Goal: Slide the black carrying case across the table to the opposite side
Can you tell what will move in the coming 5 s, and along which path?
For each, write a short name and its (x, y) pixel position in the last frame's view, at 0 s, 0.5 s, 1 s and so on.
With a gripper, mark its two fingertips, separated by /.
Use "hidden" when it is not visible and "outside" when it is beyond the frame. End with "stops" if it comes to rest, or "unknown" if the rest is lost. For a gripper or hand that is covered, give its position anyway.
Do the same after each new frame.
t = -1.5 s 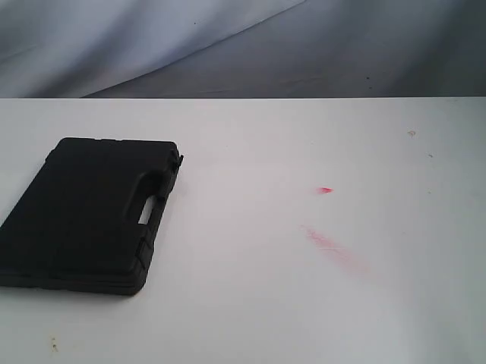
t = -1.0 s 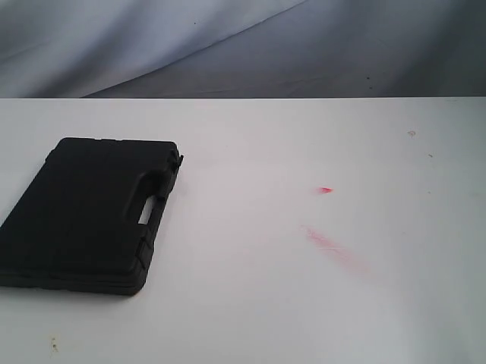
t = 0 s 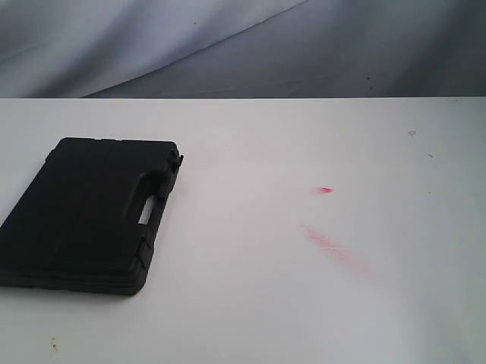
robot's left gripper: outside outside outside outside outside outside outside outside (64, 188)/(64, 188) (143, 165)/(143, 165) (159, 172)/(159, 172)

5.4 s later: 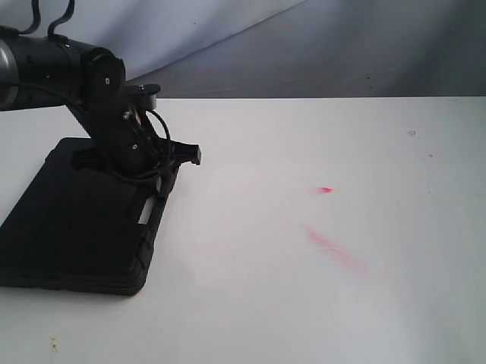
black carrying case: (84, 216) (84, 216) (88, 217) (94, 218) (111, 218) (160, 215) (188, 213) (193, 212) (195, 211) stops
robot's left gripper: (162, 190)/(165, 190) (153, 191)/(178, 191) (154, 211)/(178, 211) (161, 212)/(173, 211) (193, 213)/(202, 212) (256, 208)/(266, 208) (261, 206)/(271, 205) (269, 204)/(279, 202) (270, 202)/(280, 200) (269, 201)/(280, 200) (262, 193)/(278, 191)

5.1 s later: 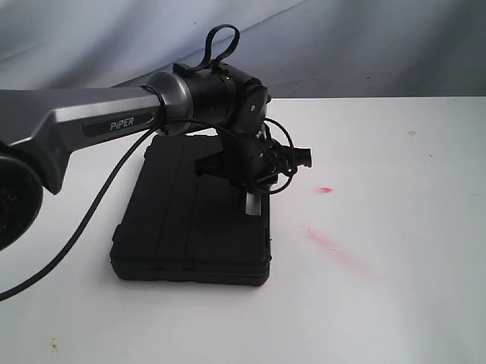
robot's left gripper: (260, 192)/(276, 190) (240, 134)/(257, 135) (228, 105)/(228, 105) (275, 56)/(275, 56) (285, 36)/(285, 36) (248, 37)/(248, 37) (230, 32)/(230, 32) (163, 41)/(163, 41) outside outside outside

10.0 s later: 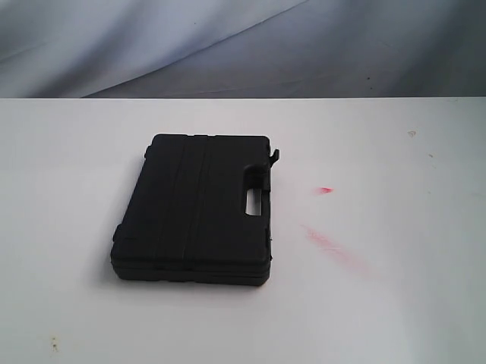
robot's right gripper: outside outside outside outside outside (405, 232)/(405, 232) (293, 225)/(293, 225) (265, 210)/(265, 210) (263, 183)/(263, 183) (263, 181)/(263, 181) (246, 174)/(273, 174)

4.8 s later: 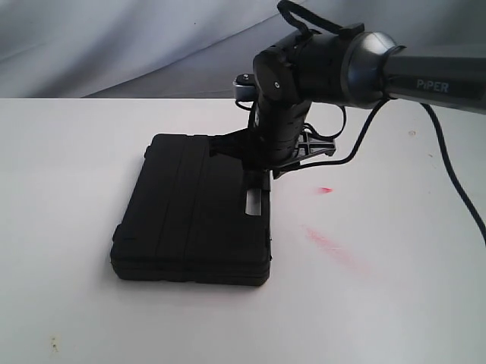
black carrying case: (197, 210) (197, 210) (197, 210) (197, 210) (197, 210) (233, 212) (288, 214) (322, 213) (339, 213) (355, 213) (367, 213)
robot's right gripper: (253, 177)/(273, 177) (246, 187)/(272, 187) (256, 197)/(282, 196) (253, 199)/(277, 199) (259, 206)/(272, 206) (289, 207)/(300, 207) (352, 208)/(364, 208) (375, 211)/(387, 210) (397, 206)/(409, 206) (415, 212)/(428, 212) (421, 212)/(433, 212)

